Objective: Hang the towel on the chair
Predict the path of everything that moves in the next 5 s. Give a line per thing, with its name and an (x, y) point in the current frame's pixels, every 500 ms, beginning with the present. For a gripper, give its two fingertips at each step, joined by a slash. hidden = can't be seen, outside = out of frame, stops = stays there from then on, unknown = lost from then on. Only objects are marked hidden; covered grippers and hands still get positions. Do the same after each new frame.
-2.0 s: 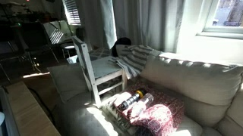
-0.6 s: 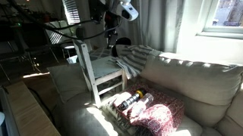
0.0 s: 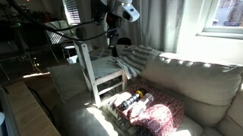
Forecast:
gripper: (110, 49)/(108, 39) (117, 63)/(119, 52) (121, 70)/(124, 59) (122, 69)/(124, 58) (124, 74)/(127, 63) (123, 78)/(126, 67) (124, 78)/(127, 67) (129, 75)/(131, 64) (130, 80)/(130, 69) (130, 79)/(130, 70) (133, 72)/(134, 70)

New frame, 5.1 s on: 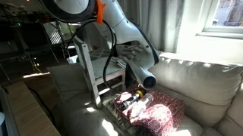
grey and white striped towel: (133, 59) (133, 57) (134, 53) (130, 44) (126, 42) (119, 41) (101, 40) (91, 39) (83, 37) (79, 36) (76, 35)
gripper: (135, 70)/(135, 69) (139, 62)/(139, 61) (136, 49)/(136, 49) (124, 34)/(124, 34) (120, 28)/(120, 27) (110, 14)/(110, 13) (98, 5)/(98, 5) (83, 8)/(83, 7) (68, 10)/(68, 10) (64, 10)/(64, 9) (52, 12)/(52, 12)

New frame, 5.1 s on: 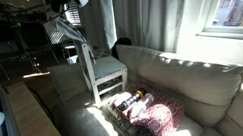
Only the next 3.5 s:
grey and white striped towel: (76, 34) (71, 32) (64, 31) (61, 33) (77, 49) (82, 55) stops
gripper: (51, 13)/(51, 12) (45, 10)/(45, 9) (36, 10)/(36, 10) (38, 17)/(35, 9) (45, 30)/(39, 17) (66, 29)/(57, 19) (71, 16)/(59, 9) (75, 11)/(64, 6)

